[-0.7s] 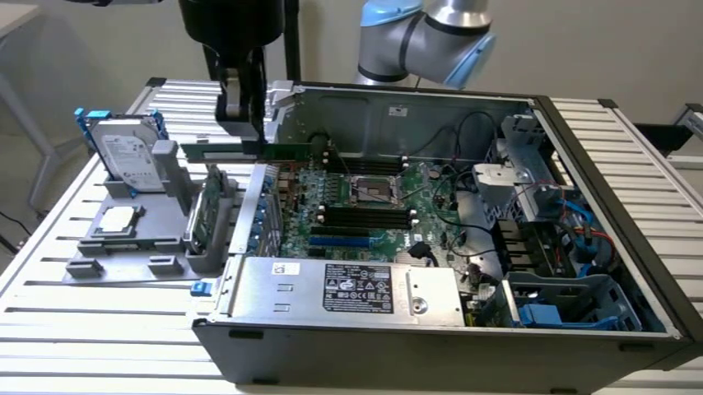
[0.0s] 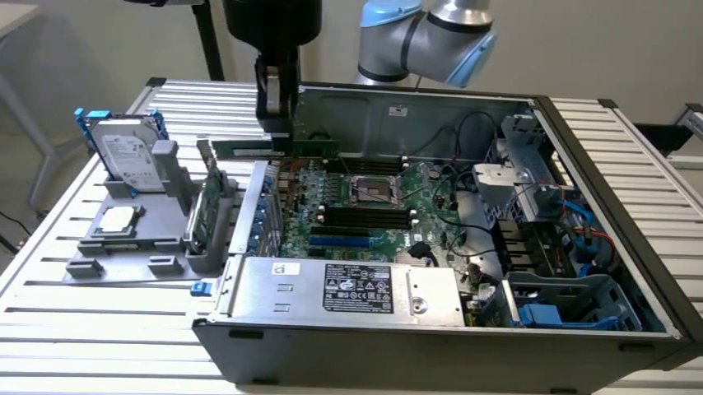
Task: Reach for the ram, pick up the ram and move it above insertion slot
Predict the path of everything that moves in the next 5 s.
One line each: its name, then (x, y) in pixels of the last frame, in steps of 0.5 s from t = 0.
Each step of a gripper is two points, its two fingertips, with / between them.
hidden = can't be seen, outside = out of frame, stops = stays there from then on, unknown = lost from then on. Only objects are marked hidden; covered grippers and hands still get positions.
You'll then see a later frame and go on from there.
green RAM stick: (276, 149) (289, 145) (302, 142) (315, 138) (333, 137) (350, 137) (368, 136) (382, 135) stops
gripper: (294, 147)/(294, 149) (307, 143)/(307, 145) (318, 139)/(319, 141) (330, 136)/(330, 138) (346, 134)/(346, 136) (363, 133)/(364, 135) (381, 133)/(381, 135) (397, 132)/(398, 134) (400, 132)/(400, 133) (399, 132)/(399, 134) (392, 130)/(392, 132)

